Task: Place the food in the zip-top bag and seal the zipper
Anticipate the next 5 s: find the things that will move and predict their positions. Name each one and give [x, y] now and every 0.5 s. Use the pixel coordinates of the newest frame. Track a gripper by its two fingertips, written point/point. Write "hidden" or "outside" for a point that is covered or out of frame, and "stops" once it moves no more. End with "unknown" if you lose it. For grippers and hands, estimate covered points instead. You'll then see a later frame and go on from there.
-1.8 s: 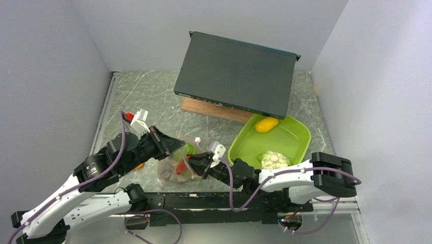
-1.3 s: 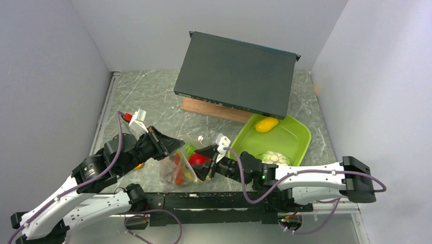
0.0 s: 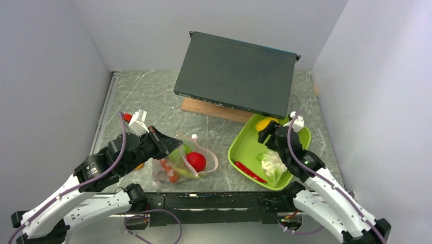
yellow mango: [267, 125] [267, 125] [266, 125] [266, 125] [267, 125] [276, 111] [289, 92] [227, 89] [198, 140] [193, 156] [183, 157]
robot's right gripper: [261, 132]/[274, 137] [266, 130]/[273, 140] [269, 122]/[274, 133] [266, 120]/[271, 131] [266, 121]/[268, 126] [284, 129]/[289, 136] [310, 99]/[316, 108] [227, 89]/[233, 86] [195, 148]/[198, 139] [191, 161]/[195, 152] [180, 161]/[185, 154]

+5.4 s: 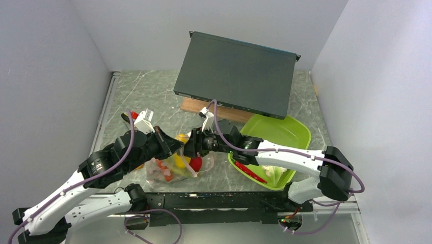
clear zip-top bag: [178, 160] [178, 160] [176, 161] [178, 159] [183, 156] [185, 153] [185, 153] [184, 152] [183, 153] [182, 157] [184, 159]
red tomato: [193, 162] [192, 159] [189, 161] [189, 161] [191, 160] [190, 159] [186, 156] [183, 154] [178, 153] [173, 157] [174, 161]
yellow mango: [181, 151] [174, 158] [170, 160] [169, 159] [172, 156] [173, 154] hidden hidden hidden hidden hidden
green cabbage: hidden hidden [176, 152] [178, 151] [183, 148] [187, 147] [190, 148] [193, 149] [193, 148] [189, 149] [192, 155]
robot's left gripper: [183, 143]/[183, 143] [180, 143]/[180, 143] [176, 143]/[176, 143] [175, 144]/[175, 144] [175, 143]/[175, 143] [178, 134]/[178, 134] [180, 140]/[192, 144] [182, 137]/[197, 146] [181, 141]/[181, 141] [180, 148]/[180, 148] [182, 151]/[182, 151]
robot's right gripper: [179, 151]/[185, 148] [177, 150]/[190, 146] [192, 149]/[203, 138] [193, 152]/[200, 142] [192, 148]/[192, 148] [188, 138]/[188, 138] [188, 134]/[188, 134] [187, 131]/[187, 131] [187, 133]/[198, 127] [204, 145]/[210, 129] [197, 147]/[200, 133]

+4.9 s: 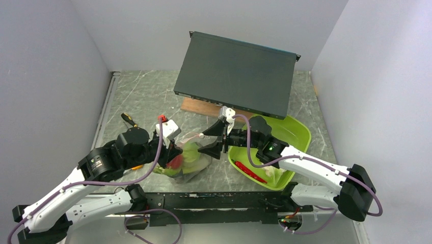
green cabbage: [192, 154] [192, 158] [193, 161] stops
robot's left gripper: [182, 151]/[182, 151] [183, 152]/[183, 152] [179, 137]/[188, 149] [183, 134]/[191, 147] [187, 145]/[187, 145] [187, 148]/[187, 148] [185, 144]/[191, 153] [188, 130]/[195, 143] [192, 132]/[198, 145] [197, 139]/[198, 141] [197, 141]/[197, 142]
robot's right gripper: [198, 149]/[202, 134] [197, 143]/[198, 135] [198, 140]/[198, 140] [199, 144]/[199, 144] [197, 146]/[198, 136] [194, 147]/[193, 138] [191, 146]/[191, 146] stops

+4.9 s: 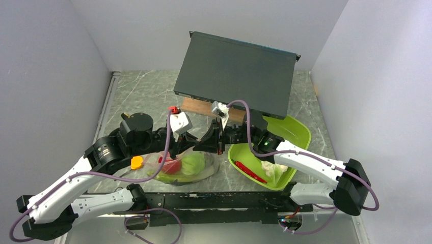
clear zip-top bag: [184, 164] [188, 165] [193, 166] [193, 166] [194, 166] [194, 163] [197, 160] [198, 159] [198, 160] [201, 162] [202, 164]
red tomato: [170, 164] [175, 165] [179, 165] [180, 165] [180, 164] [182, 159] [186, 157] [188, 157] [188, 158] [192, 158] [193, 160]
green cabbage: [193, 164] [198, 165] [202, 165] [203, 166] [203, 166] [204, 163] [208, 161] [209, 160] [210, 160] [213, 162] [214, 163]
robot's left gripper: [197, 141]/[198, 142] [191, 145]/[191, 145] [190, 148]/[190, 149] [190, 148]/[191, 149] [191, 149]/[191, 149] [190, 144]/[191, 144] [182, 145]/[182, 146] [168, 150]/[168, 150] [171, 152]/[171, 153] [176, 151]/[177, 152] [178, 154]/[178, 155]
robot's right gripper: [193, 147]/[193, 147] [198, 145]/[198, 145] [194, 148]/[193, 140] [194, 147]/[193, 144] [193, 148]/[193, 147] [196, 143]/[196, 143] [210, 137]/[210, 136] [220, 132]/[220, 131] [217, 135]/[218, 135] [208, 153]/[210, 130] [186, 164]/[183, 141]

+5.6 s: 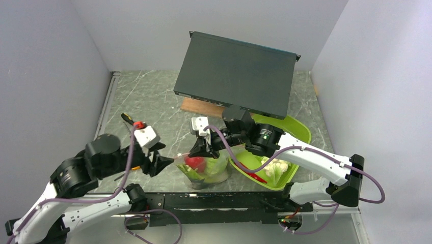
clear zip-top bag: [203, 166] [203, 166] [204, 166] [204, 166] [203, 166] [190, 164] [179, 162] [178, 159] stops
red tomato: [195, 162] [195, 162] [196, 162] [195, 161] [193, 161] [181, 159] [171, 157] [167, 156] [167, 157] [167, 157] [172, 155]
green cabbage: [215, 164] [216, 164] [216, 164] [216, 163] [214, 163] [202, 162] [192, 161] [189, 158] [189, 159] [189, 160] [193, 161]
robot's left gripper: [166, 146]/[174, 159] [172, 147]/[178, 158] [179, 155]/[180, 155] [179, 156]/[179, 156] [179, 157]/[179, 157] [164, 150]/[164, 150] [150, 150]/[150, 150] [147, 150]/[147, 150] [148, 151]/[148, 151] [142, 134]/[157, 153] [201, 125]/[209, 142]
robot's right gripper: [189, 155]/[189, 154] [189, 154]/[189, 154] [189, 154]/[189, 154] [182, 159]/[181, 148] [179, 155]/[178, 153] [199, 144]/[199, 144] [212, 145]/[212, 145] [216, 150]/[219, 133] [208, 146]/[208, 138] [206, 141]/[206, 141] [207, 144]/[207, 144]

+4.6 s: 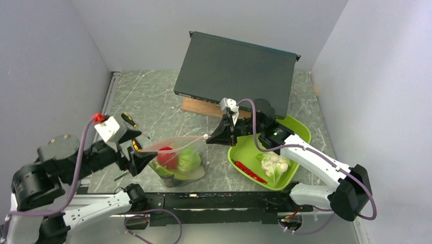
clear zip-top bag: [176, 160] [177, 158] [177, 158] [177, 158] [177, 158] [178, 159] [187, 160] [192, 160] stops
red tomato: [167, 157] [173, 154] [173, 154] [173, 154] [173, 154] [172, 153] [179, 155] [184, 157] stops
green cabbage: [189, 160] [194, 162] [194, 162] [194, 162] [194, 162] [193, 161] [201, 160] [205, 159] stops
robot's left gripper: [142, 133]/[157, 152] [202, 125]/[209, 142] [205, 131]/[209, 145] [206, 135]/[208, 143] [207, 139]/[208, 142] [205, 141]/[205, 141] [187, 143]/[187, 143] [167, 151]/[167, 151] [160, 154]/[160, 154] [158, 145]/[167, 161] [158, 150]/[166, 165]
robot's right gripper: [206, 141]/[206, 141] [207, 144]/[207, 144] [207, 145]/[207, 145] [207, 145]/[207, 145] [206, 145]/[206, 144] [206, 144]/[206, 143] [216, 140]/[216, 139] [223, 137]/[223, 137] stops

